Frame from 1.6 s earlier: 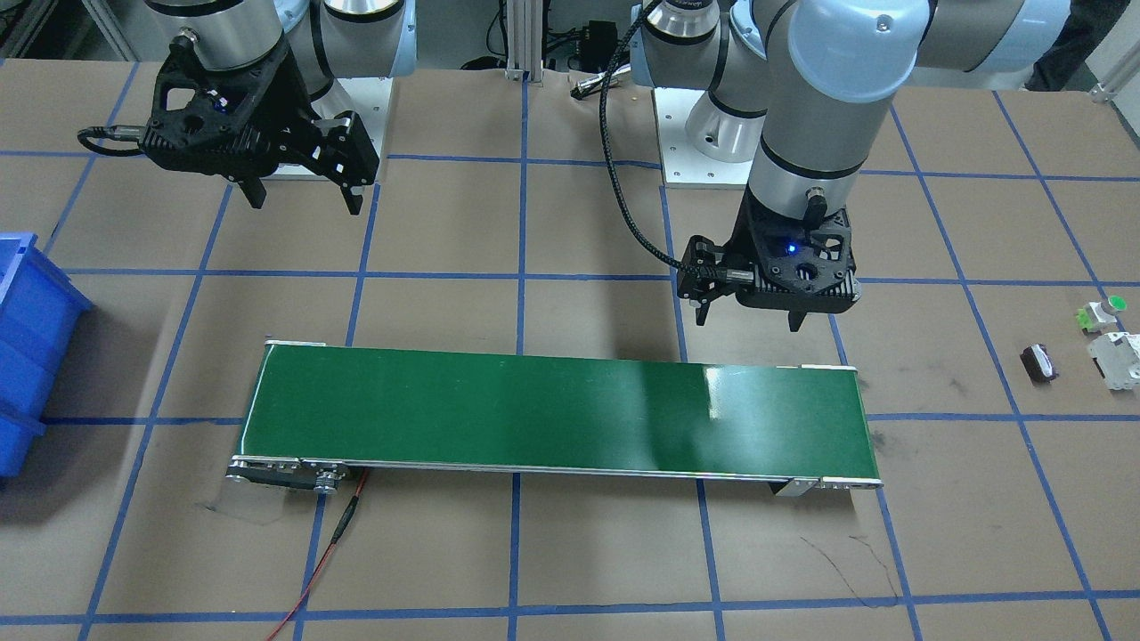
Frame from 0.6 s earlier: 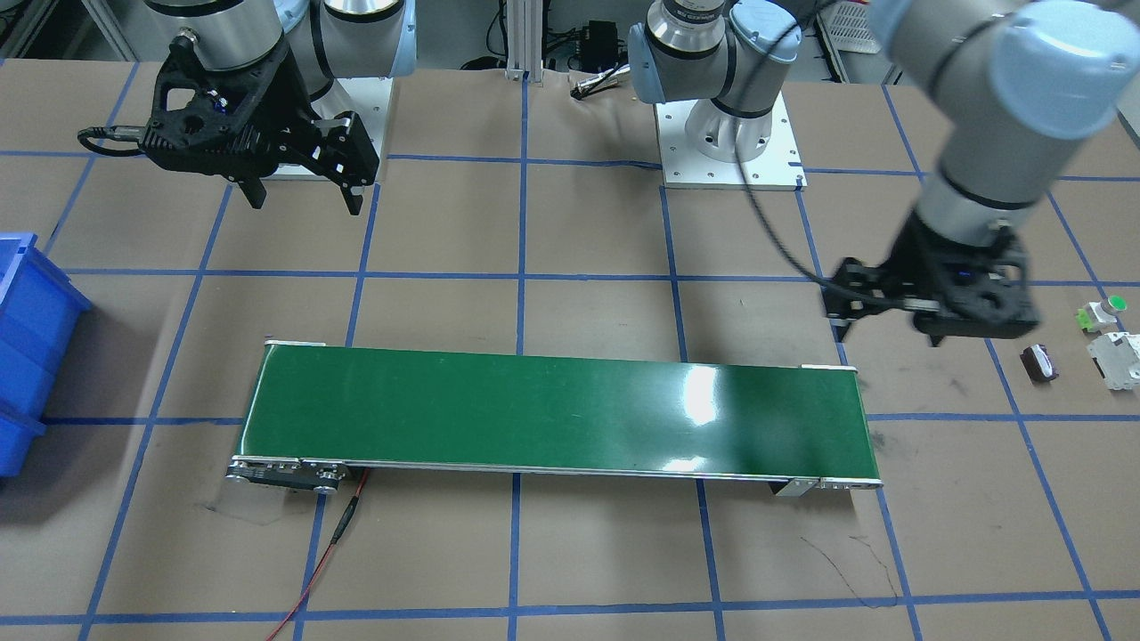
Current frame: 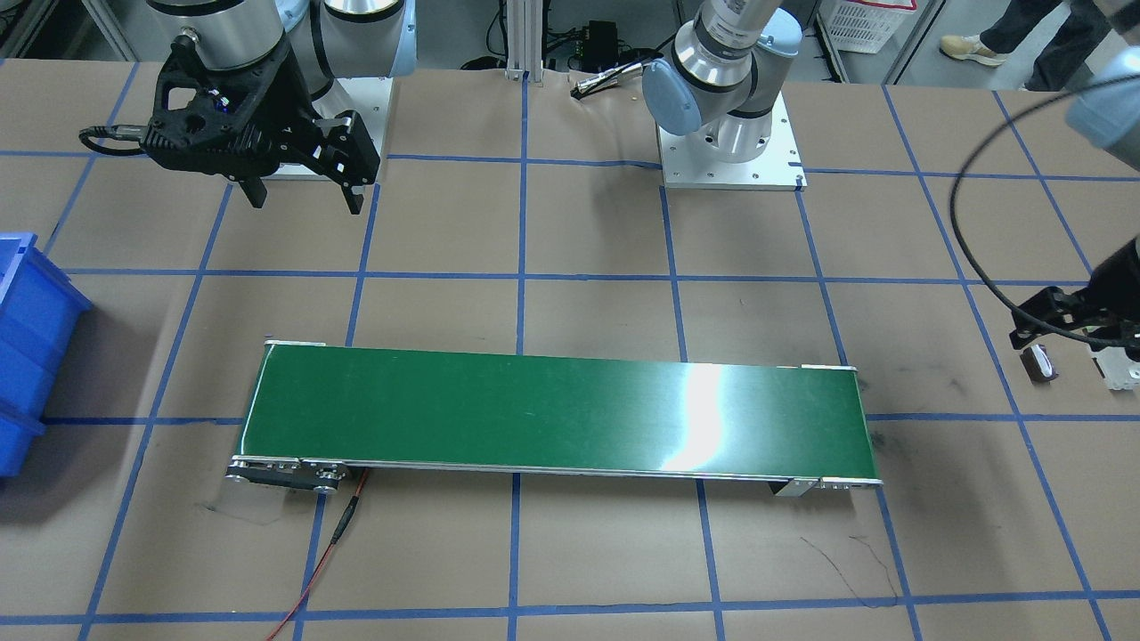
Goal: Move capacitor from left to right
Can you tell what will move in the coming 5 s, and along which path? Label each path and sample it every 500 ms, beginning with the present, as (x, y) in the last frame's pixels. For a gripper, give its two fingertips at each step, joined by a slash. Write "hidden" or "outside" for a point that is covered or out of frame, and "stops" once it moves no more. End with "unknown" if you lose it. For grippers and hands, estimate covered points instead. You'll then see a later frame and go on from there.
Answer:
small black capacitor: (1038, 363) (1038, 363) (1038, 363) (1038, 363) (1038, 363) (1041, 363) (1069, 355) (977, 391) (867, 433) (854, 428) (845, 419)
robot's left gripper: (1086, 345)/(1013, 343) (1089, 352)/(1031, 354) (1077, 354)/(1023, 358) (1072, 361)/(1020, 369) (1064, 366)/(1016, 376) (1050, 362)/(1028, 366) (1075, 353)/(1054, 356) (1048, 407)/(1020, 404) (885, 444)/(857, 438) (847, 446)/(821, 441) (861, 429)/(837, 426)

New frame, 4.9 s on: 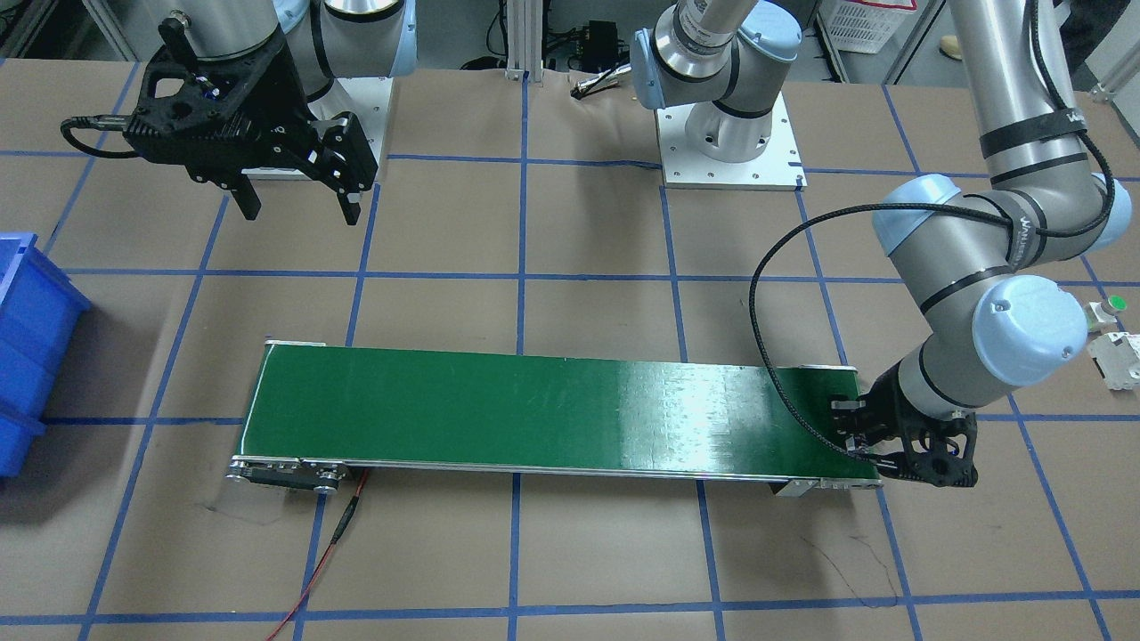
small black capacitor: (850, 420) (825, 416) (801, 411) (774, 407) (741, 406) (708, 405) (678, 404) (650, 402) (623, 400) (589, 398) (547, 396)
robot's left gripper: (864, 438)/(840, 435) (850, 411)/(826, 410) (860, 388)/(790, 383) (854, 321)/(774, 314) (851, 291)/(769, 282) (847, 301)/(767, 292) (849, 306)/(769, 299) (851, 313)/(772, 306) (847, 319)/(769, 312) stops
robot's right gripper: (353, 220)/(260, 216) (352, 221)/(260, 216) (350, 223)/(258, 218) (355, 251)/(267, 245) (381, 360)/(303, 353) (389, 383)/(315, 376) (398, 384)/(326, 385) (374, 384)/(309, 396) stops

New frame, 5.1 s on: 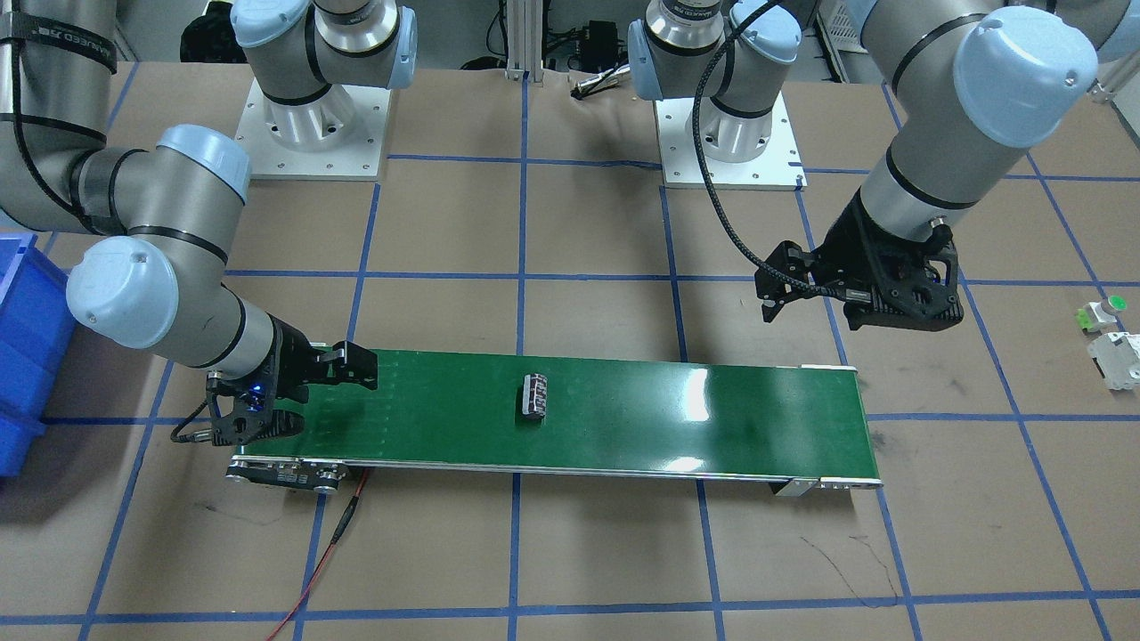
small black capacitor: (534, 395) (499, 394) (463, 392) (434, 388) (406, 383) (378, 378) (235, 363) (135, 353) hidden hidden hidden
robot's right gripper: (376, 382)/(312, 395) (375, 393)/(311, 402) (388, 391)/(323, 400) (413, 387)/(348, 393) (419, 384)/(354, 387) (385, 395)/(350, 395) (325, 399)/(298, 398) (96, 366)/(62, 365) outside outside outside

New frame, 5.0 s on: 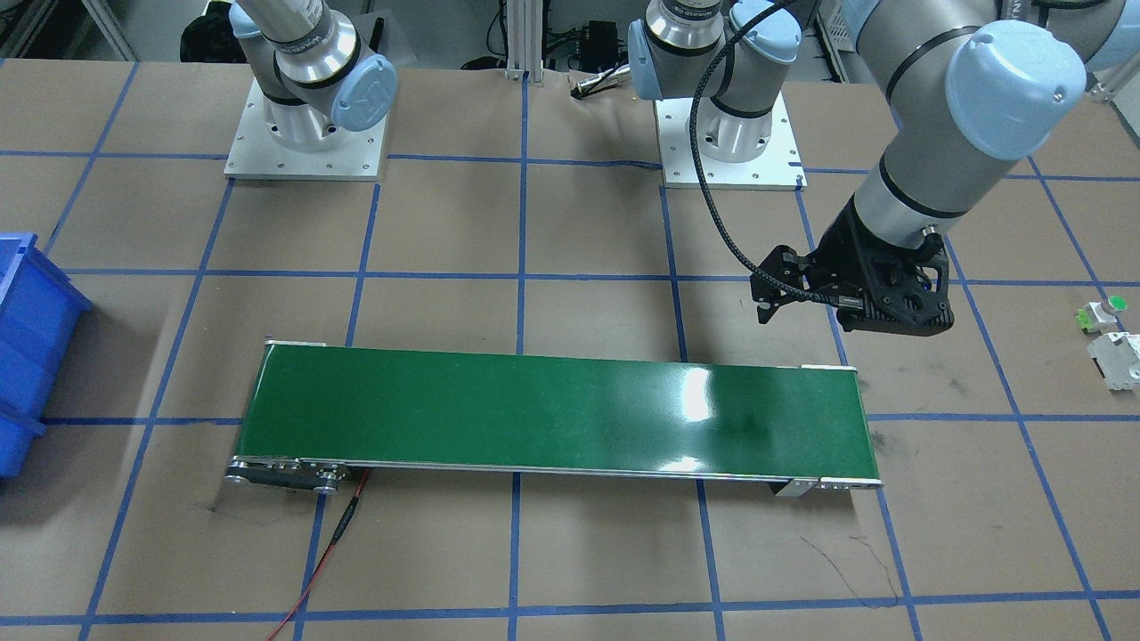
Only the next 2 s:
robot's right gripper: outside (9, 305)/outside (229, 256)/(131, 264) (366, 237)/(275, 237) (370, 237)/(279, 237)

